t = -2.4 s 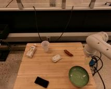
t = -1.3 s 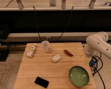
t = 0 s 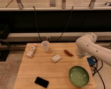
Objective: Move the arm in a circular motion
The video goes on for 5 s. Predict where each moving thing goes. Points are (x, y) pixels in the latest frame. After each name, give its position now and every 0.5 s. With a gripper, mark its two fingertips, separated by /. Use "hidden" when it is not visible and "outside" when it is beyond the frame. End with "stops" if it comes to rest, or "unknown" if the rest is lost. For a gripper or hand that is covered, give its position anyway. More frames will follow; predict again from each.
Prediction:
robot's right gripper: (79, 65)/(75, 53) (76, 66)/(70, 53) (73, 65)/(67, 53) (71, 64)/(65, 53) (69, 63)/(62, 53) (70, 62)/(63, 52) (70, 61)/(62, 51) (71, 60)/(62, 51) (71, 59)/(62, 51) (72, 59)/(63, 51) (73, 58)/(63, 51)

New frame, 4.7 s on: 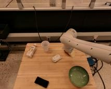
robot's right gripper: (72, 59)/(63, 51) (73, 58)/(63, 51) (73, 58)/(63, 52) (73, 58)/(63, 52) (74, 59)/(63, 52) (74, 59)/(63, 53) (74, 59)/(63, 53) (74, 59)/(63, 54) (74, 59)/(62, 54) (73, 59)/(62, 55) (73, 59)/(62, 56)

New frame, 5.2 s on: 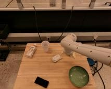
robot's right gripper: (73, 59)/(62, 56) (72, 60)/(60, 57) (72, 60)/(60, 58) (71, 60)/(59, 59) (70, 59)/(58, 59) (69, 59)/(57, 60) (69, 59)/(57, 59) (69, 58)/(57, 59) (69, 58)/(57, 59) (69, 58)/(58, 59) (69, 57)/(58, 58)

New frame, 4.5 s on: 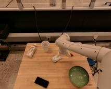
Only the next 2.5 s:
robot's right gripper: (69, 58)/(58, 59) (69, 57)/(58, 58) (70, 56)/(59, 58) (71, 56)/(60, 57) (71, 55)/(60, 56) (72, 54)/(61, 56)

